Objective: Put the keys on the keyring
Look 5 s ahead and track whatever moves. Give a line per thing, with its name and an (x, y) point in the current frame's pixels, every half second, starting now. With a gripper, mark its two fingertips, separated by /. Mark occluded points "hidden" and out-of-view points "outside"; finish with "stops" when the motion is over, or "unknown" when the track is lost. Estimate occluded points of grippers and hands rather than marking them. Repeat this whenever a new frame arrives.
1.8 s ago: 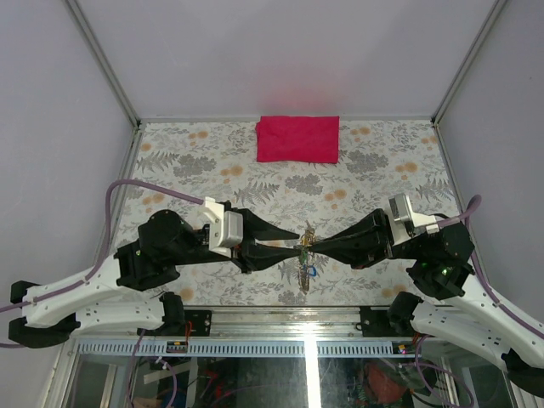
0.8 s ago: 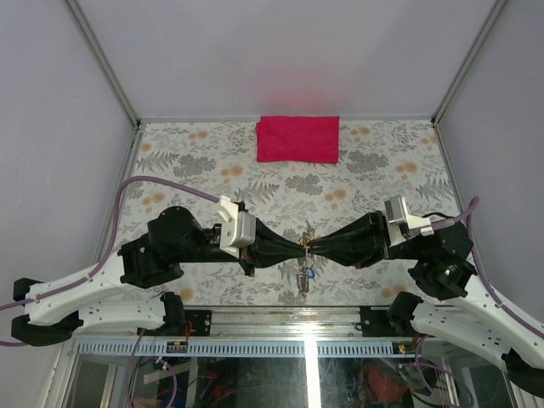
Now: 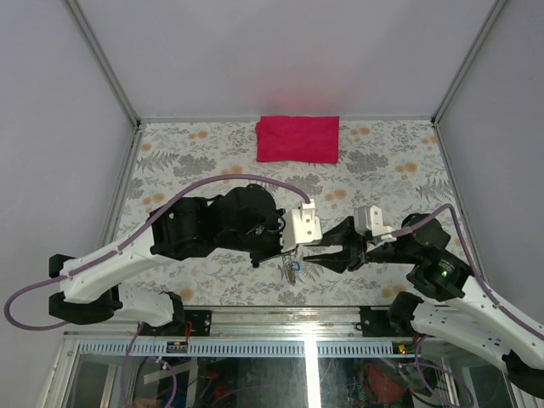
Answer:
keyring with tagged keys: (290, 262) (286, 267) (287, 263) (287, 264) (291, 269) (294, 270) (296, 270) (297, 270) (299, 268) stops
robot's right gripper: (302, 257)/(302, 243) (291, 256)/(291, 243) (289, 254)/(289, 243) (288, 253)/(288, 253) (295, 253)/(295, 253) (297, 255)/(297, 255) (299, 256)/(299, 256) (300, 255)/(300, 255) (303, 255)/(303, 255) stops

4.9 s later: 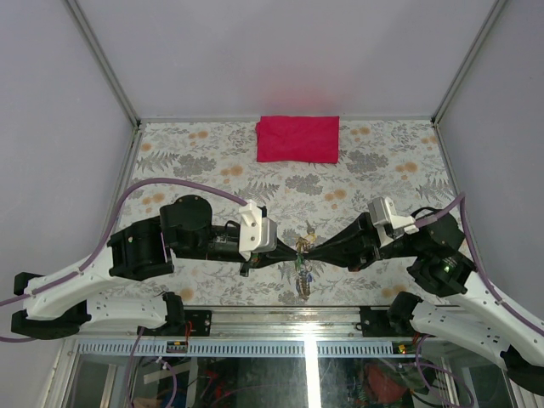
keyring with tagged keys: (303, 269) (302, 265) (302, 272) (307, 276) (300, 272) (293, 269) (285, 266) stops
robot's left gripper: (298, 254)/(298, 255) (297, 256)/(297, 258) (299, 252)/(299, 261) (306, 261)/(306, 263) (302, 260)/(302, 261) (292, 255)/(292, 256) (281, 254)/(281, 255) stops
robot's right gripper: (305, 254)/(305, 254) (304, 253)/(304, 253) (304, 257)/(304, 257) (305, 258)/(305, 258) (308, 260)/(307, 253) (310, 257)/(309, 244) (296, 261)/(296, 248) (289, 259)/(288, 246) (283, 257)/(283, 249) stops

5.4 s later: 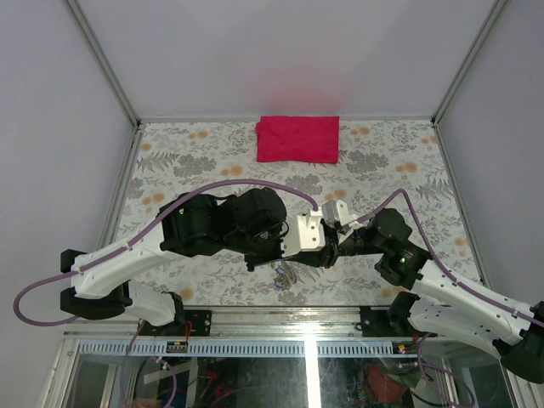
keyring with tagged keys: (284, 268) (286, 269) (290, 271) (292, 271) (294, 271) (296, 269) (297, 268) (299, 267) (301, 264) (304, 255) (301, 252)
robot's left gripper: (279, 256)/(279, 257) (278, 253)/(278, 258) (280, 253)/(281, 260) (289, 257)/(290, 263) (290, 259)/(290, 262) (291, 260)/(291, 260) (292, 257)/(292, 258) (296, 255)/(296, 256) (299, 254)/(299, 255) (301, 244)/(301, 244) (300, 237)/(300, 238)
robot's right gripper: (282, 256)/(281, 253) (284, 255)/(284, 255) (292, 256)/(292, 256) (293, 256)/(293, 256) (295, 256)/(295, 256) (297, 257)/(297, 257) (300, 255)/(300, 255) (303, 250)/(303, 250) (304, 245)/(304, 245) (306, 234)/(306, 234) (303, 226)/(303, 226)

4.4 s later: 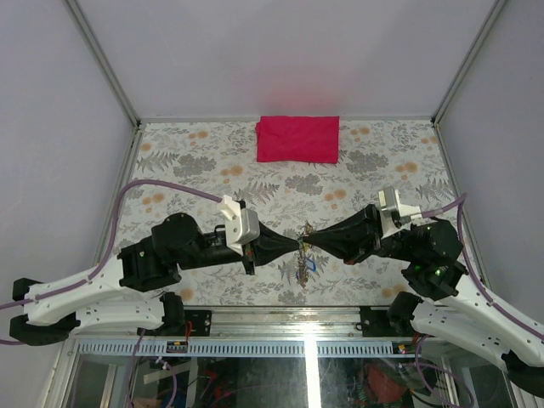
keyring with tagged keys: (304, 255) (301, 253) (298, 250) (295, 248) (292, 248) (299, 248) (304, 252) (307, 256) stops
robot's left gripper: (300, 245)/(301, 246) (300, 237)/(301, 238) (295, 235)/(295, 236) (292, 234)/(292, 235) (289, 235)/(290, 236) (294, 235)/(295, 238) (289, 233)/(291, 241) (300, 239)/(302, 248) (308, 241)/(309, 251) (307, 236)/(310, 246) (311, 242)/(312, 244)
robot's right gripper: (306, 236)/(306, 236) (303, 226)/(303, 226) (298, 225)/(298, 225) (297, 226)/(297, 226) (294, 227)/(294, 227) (303, 229)/(303, 229) (309, 230)/(309, 230) (310, 239)/(310, 239) stops

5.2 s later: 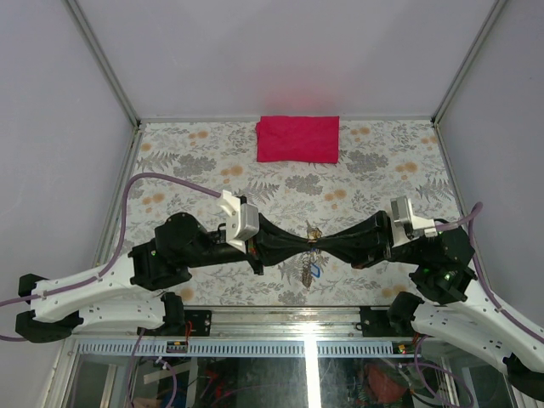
keyring with tagged keys: (310, 258) (305, 260) (299, 258) (294, 258) (293, 258) (297, 257) (302, 256) (306, 256) (309, 258) stops
robot's left gripper: (312, 243)/(312, 244) (307, 243)/(307, 244) (302, 242)/(303, 243) (301, 243)/(301, 244) (300, 242)/(300, 243) (298, 241)/(299, 242) (283, 235)/(286, 247) (298, 243)/(300, 260) (300, 238)/(303, 256) (306, 247)/(306, 250) (300, 245)/(300, 246)
robot's right gripper: (311, 241)/(311, 241) (317, 250)/(317, 241) (312, 248)/(313, 236) (304, 246)/(304, 238) (302, 246)/(302, 241) (301, 244)/(301, 244) (313, 249)/(313, 249) (313, 247)/(313, 247) (314, 244)/(314, 244) stops

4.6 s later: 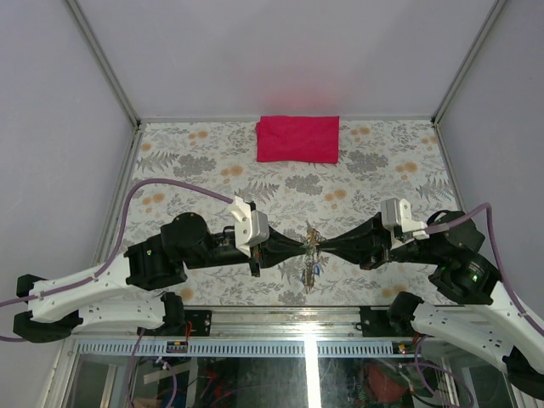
robot's left gripper: (306, 248)/(306, 249) (299, 244)/(299, 245) (298, 246)/(298, 246) (300, 245)/(300, 246) (301, 238)/(303, 248) (294, 237)/(297, 252) (303, 247)/(304, 255) (309, 246)/(310, 254) stops

